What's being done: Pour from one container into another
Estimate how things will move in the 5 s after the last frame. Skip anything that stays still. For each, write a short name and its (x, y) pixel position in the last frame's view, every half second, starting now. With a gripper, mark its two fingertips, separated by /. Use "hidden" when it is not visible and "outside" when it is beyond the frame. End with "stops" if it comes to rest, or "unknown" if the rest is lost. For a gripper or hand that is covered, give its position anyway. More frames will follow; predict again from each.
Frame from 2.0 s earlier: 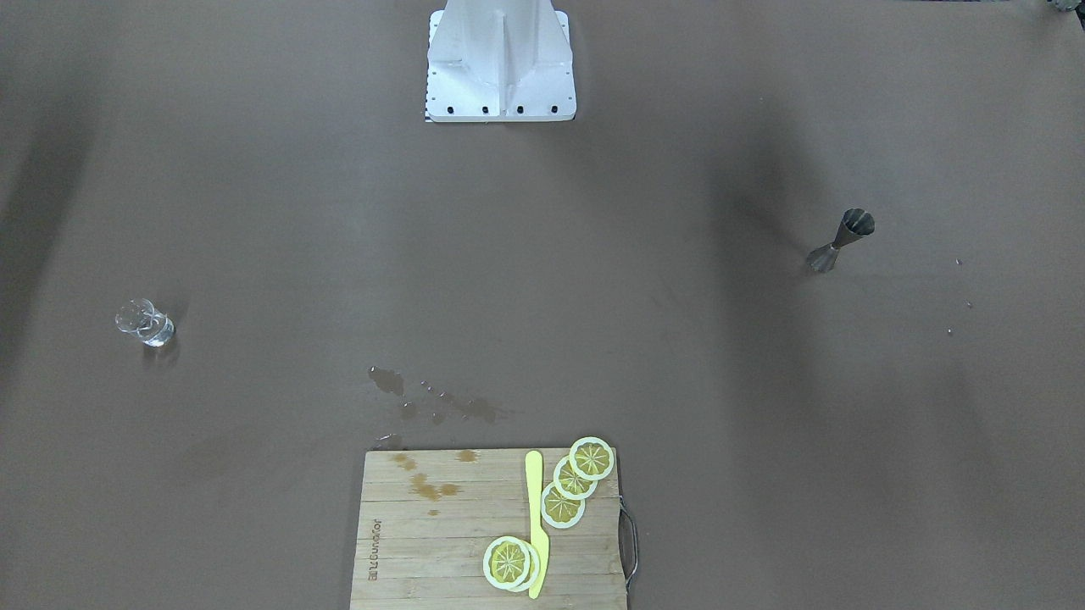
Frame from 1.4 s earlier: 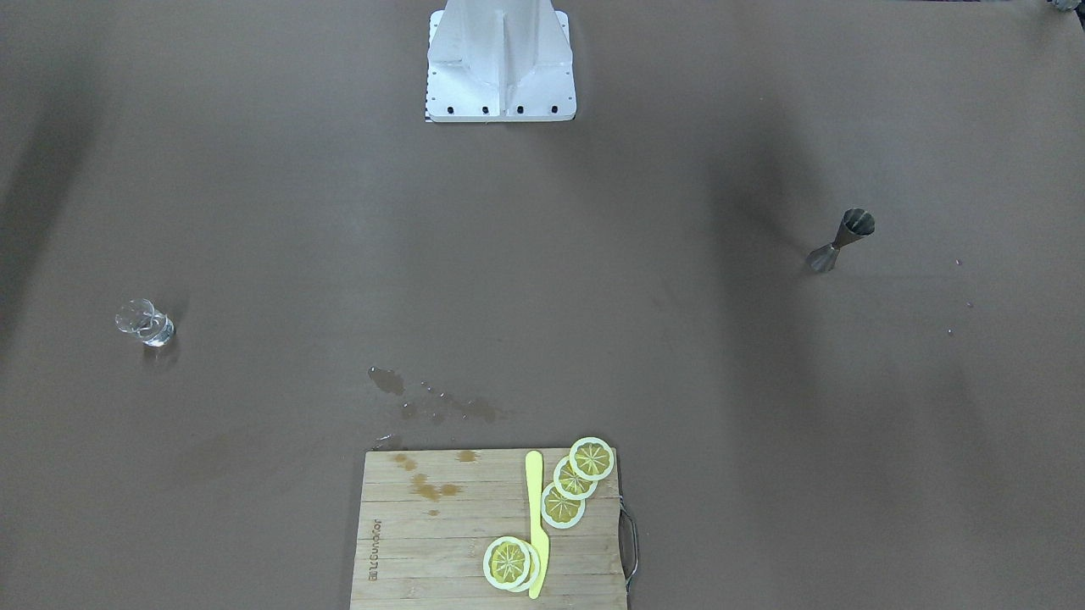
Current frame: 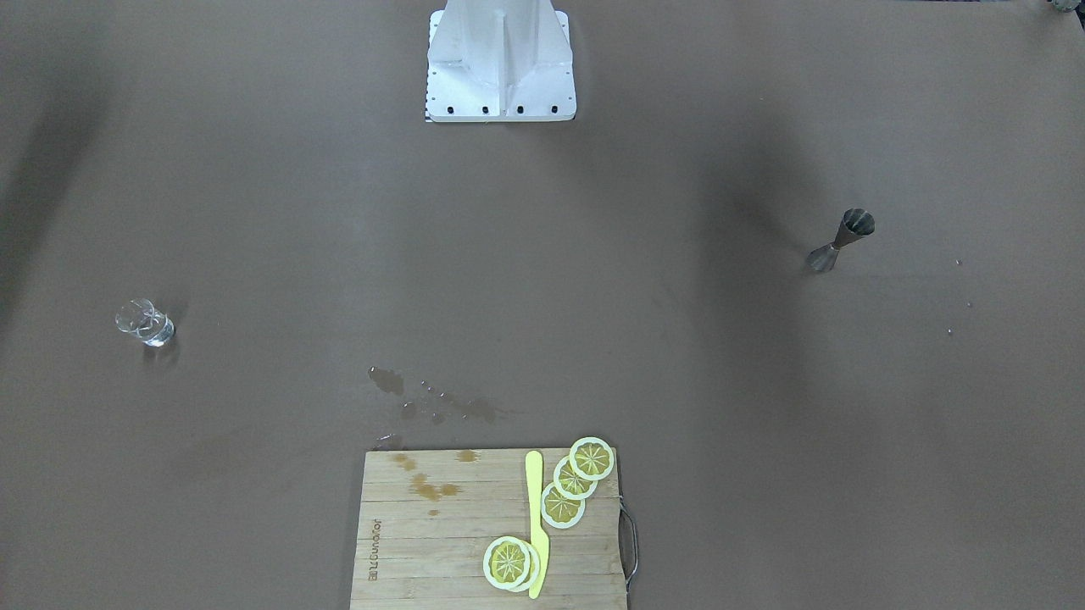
robot's left gripper: outside outside outside outside outside outside outside/(1042, 150) (1067, 131)/(1001, 127) (1025, 138)/(960, 138) (990, 154)/(926, 158) (959, 168)/(896, 176)

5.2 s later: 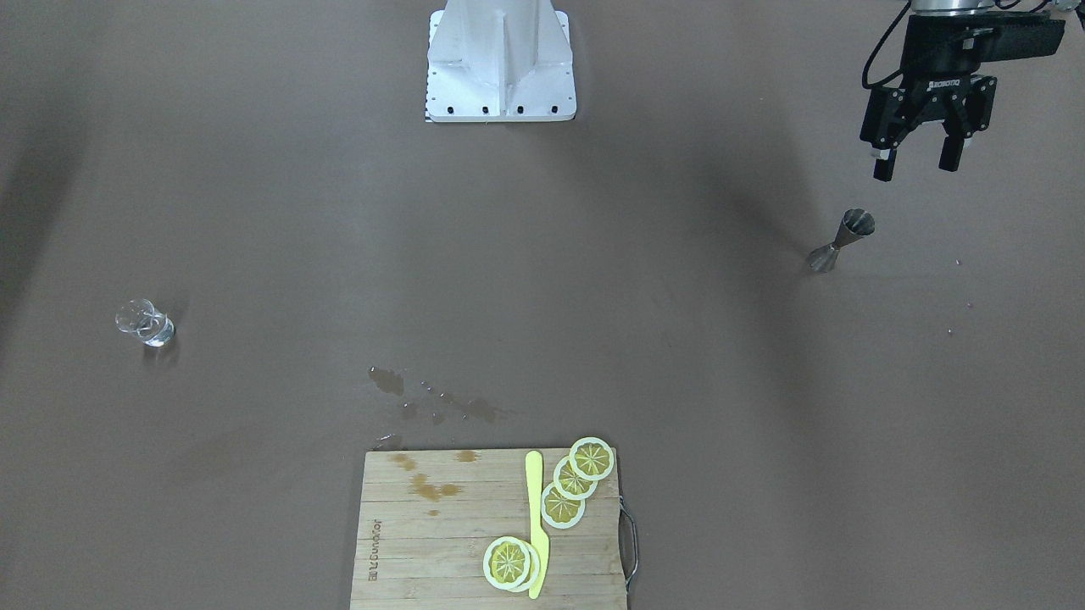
robot's left gripper: (946, 172)/(884, 181) (908, 172)/(849, 184) (895, 176)/(839, 187) (892, 186)/(838, 196) (897, 196)/(843, 205) (886, 203)/(832, 210) (869, 214)/(817, 221) (869, 219)/(817, 227) (863, 223)/(812, 232) (866, 225)/(814, 234) (872, 231)/(821, 240)
robot's right gripper: outside outside outside outside outside outside (55, 305)/outside (80, 303)/(14, 347) (124, 296)/(63, 337) (142, 299)/(82, 338) (164, 296)/(106, 335)

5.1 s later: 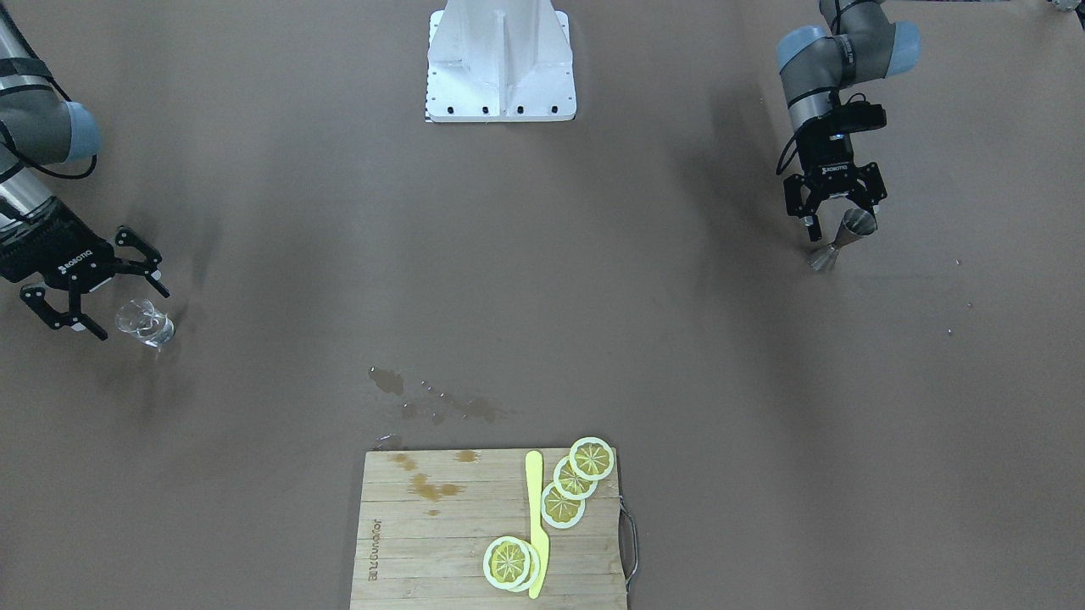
small clear glass cup: (146, 322) (146, 322) (146, 322) (146, 322) (146, 322) (145, 322) (144, 322) (141, 324) (136, 328) (127, 334) (160, 371)
robot's left gripper: (870, 233)/(819, 242) (842, 247)/(791, 252) (857, 245)/(805, 250) (857, 246)/(808, 249) (856, 248)/(814, 251) (851, 251)/(822, 253) (851, 252)/(826, 254) stops
robot's right gripper: (166, 297)/(109, 335) (183, 301)/(127, 340) (182, 306)/(127, 344) (185, 315)/(138, 348) (179, 317)/(137, 347) (172, 316)/(130, 346) (171, 313)/(128, 345) (170, 320)/(128, 352) (165, 327)/(134, 351) (160, 335)/(129, 360) (196, 369)/(165, 399)

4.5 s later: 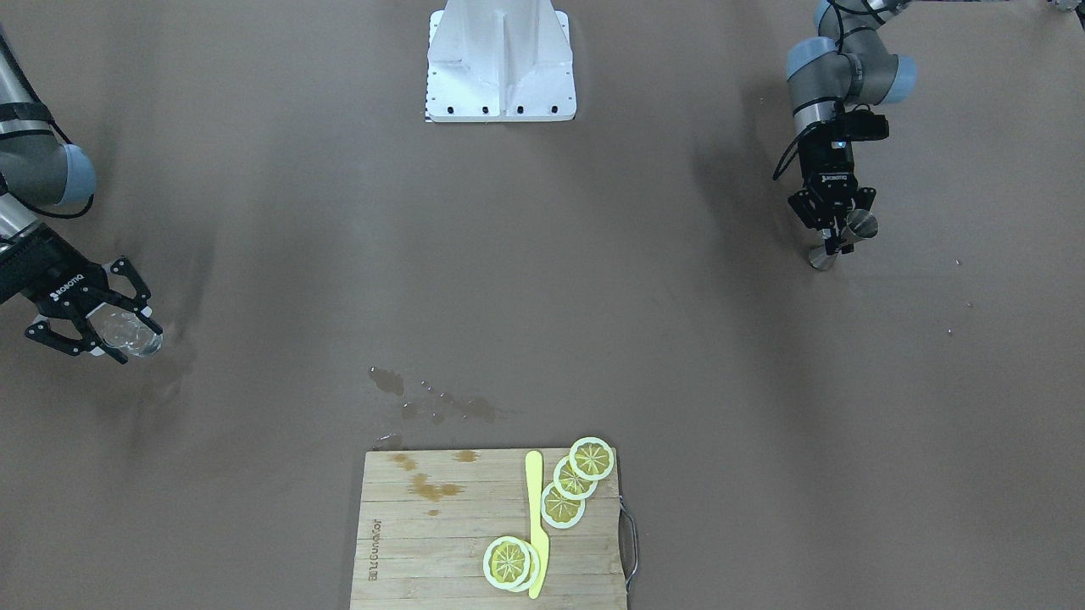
small clear glass cup: (127, 334) (160, 371) (191, 377) (222, 377) (245, 369) (251, 344) (246, 321) (285, 293) (324, 265) (353, 244) (353, 243)
steel double-cone jigger: (843, 241) (841, 238) (813, 233) (781, 227) (752, 225) (723, 230) (672, 238) (620, 263) (569, 288) (525, 307) (503, 307)
robot's left gripper: (847, 254)/(835, 255) (845, 253)/(832, 253) (829, 244)/(817, 244) (790, 243)/(776, 242) (746, 243)/(732, 242) (729, 251)/(714, 250) (679, 260)/(662, 260) (628, 279)/(610, 279) (573, 308)/(556, 309) (536, 331)/(520, 332) (501, 334)/(486, 335)
robot's right gripper: (161, 335)/(129, 361) (196, 370)/(165, 399) (229, 396)/(196, 431) (270, 400)/(239, 439) (287, 363)/(255, 403) (293, 342)/(261, 382) (288, 324)/(254, 362) (333, 308)/(304, 347) (370, 273)/(346, 311) (388, 242)/(367, 279) (397, 240)/(379, 276)

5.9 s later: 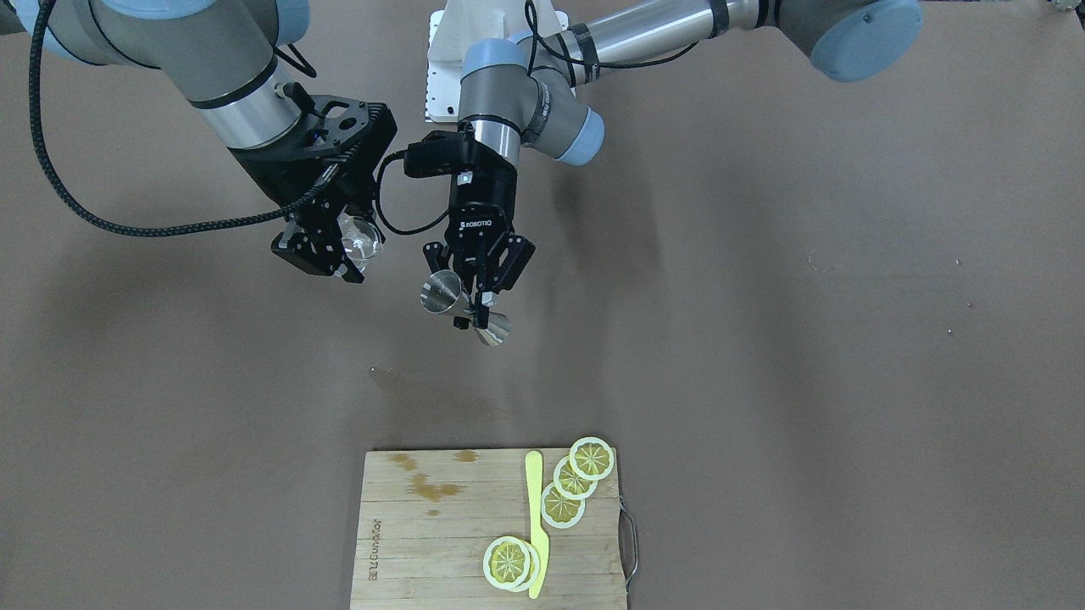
small clear glass cup: (354, 241) (345, 214) (351, 218) (367, 243) (383, 266) (383, 264) (384, 262) (388, 261) (390, 259) (379, 253) (376, 251)
robot's right gripper: (378, 245)/(360, 280) (363, 216)/(342, 250) (375, 212)/(353, 248) (389, 249)/(365, 287) (403, 270)/(379, 309) (398, 267)/(374, 306) (405, 264)/(387, 304) (411, 261)/(398, 301) (408, 257)/(395, 297) (390, 253)/(375, 292) (396, 251)/(382, 290)

